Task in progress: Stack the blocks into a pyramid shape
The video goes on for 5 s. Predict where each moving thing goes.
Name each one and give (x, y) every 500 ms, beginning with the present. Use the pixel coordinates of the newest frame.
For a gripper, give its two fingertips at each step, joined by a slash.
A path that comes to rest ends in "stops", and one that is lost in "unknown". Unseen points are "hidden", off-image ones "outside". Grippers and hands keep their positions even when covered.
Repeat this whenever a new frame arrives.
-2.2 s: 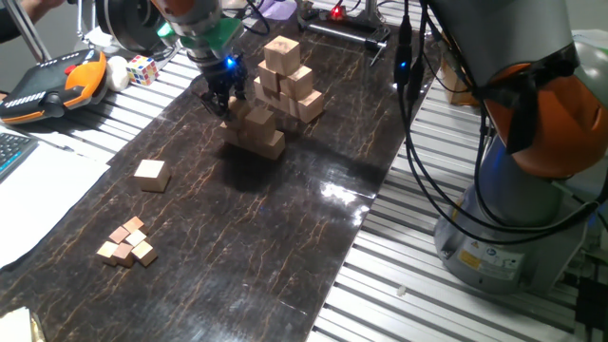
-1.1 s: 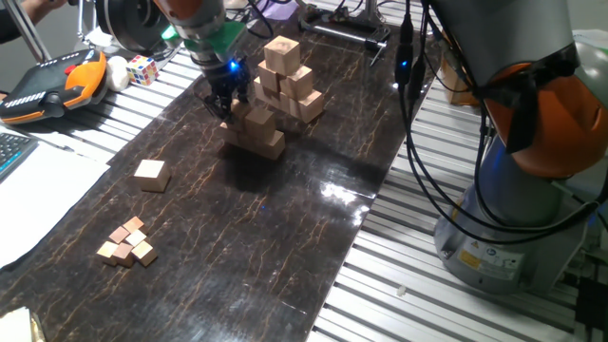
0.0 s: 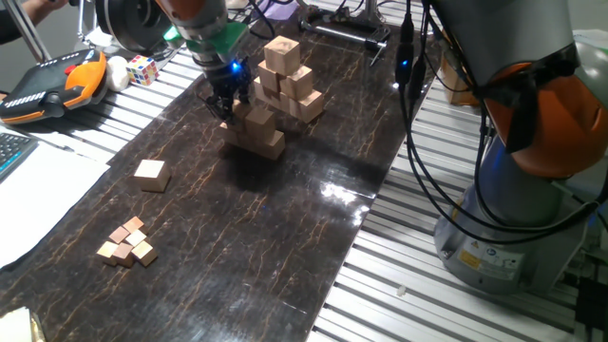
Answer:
gripper: (233, 121)/(245, 105) (234, 122)/(245, 106) (233, 123)/(246, 105) (233, 121)/(245, 104) (233, 121)/(245, 104) (233, 122)/(246, 104) (231, 122)/(246, 102) (221, 113)/(236, 93) (211, 111)/(223, 94) (196, 113)/(205, 101) (189, 116)/(193, 111)

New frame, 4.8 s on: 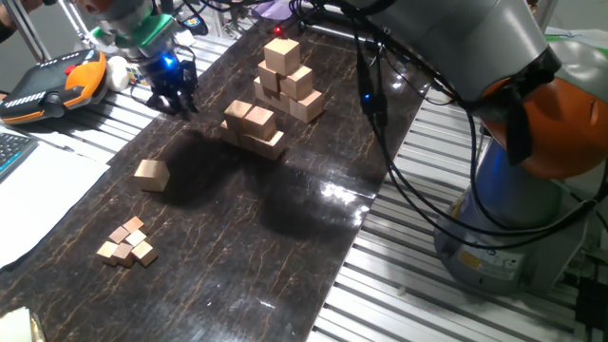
gripper: (188, 116)/(194, 109) (191, 114)/(191, 114) (191, 114)/(191, 114) (179, 124)/(184, 116) (155, 149)/(172, 129) (145, 161)/(163, 139) (142, 172)/(163, 149) (140, 177)/(160, 152) (140, 180)/(160, 156) (141, 182)/(159, 159) (143, 181)/(157, 163)

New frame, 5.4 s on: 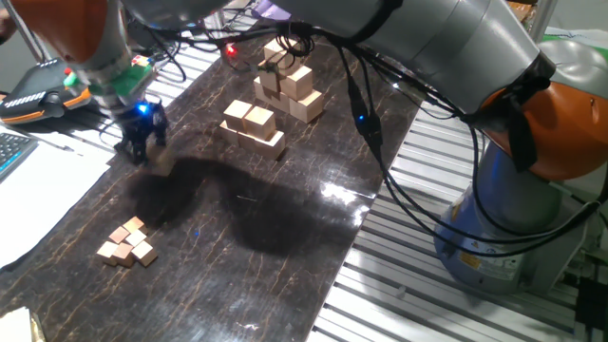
large wooden cube: (158, 161) (175, 137) (195, 114) (200, 108) (203, 107) (208, 103) (235, 95) (239, 92) (243, 98) stops
gripper: (150, 163)/(163, 146) (168, 137)/(181, 120) (188, 117)/(200, 100) (194, 112)/(206, 95) (193, 112)/(207, 95) (203, 106)/(216, 89) (227, 102)/(238, 86) (230, 99)/(242, 83) (235, 105)/(247, 89) stops

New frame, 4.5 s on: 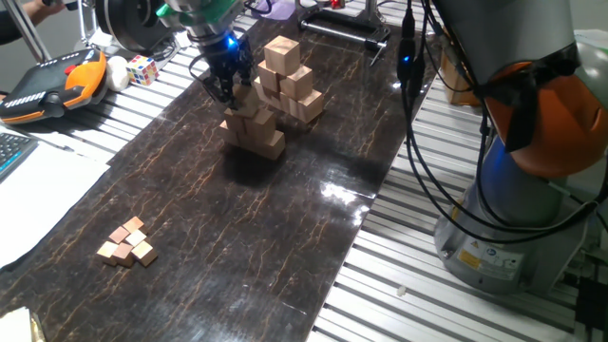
gripper: (236, 107)/(248, 91) (237, 107)/(249, 91) (237, 107)/(249, 92) (237, 107)/(250, 92) (237, 108)/(251, 92) (237, 108)/(251, 91) (235, 108)/(252, 88) (224, 97)/(241, 75) (207, 93)/(219, 80) (199, 90)/(200, 89) (201, 89)/(201, 89)

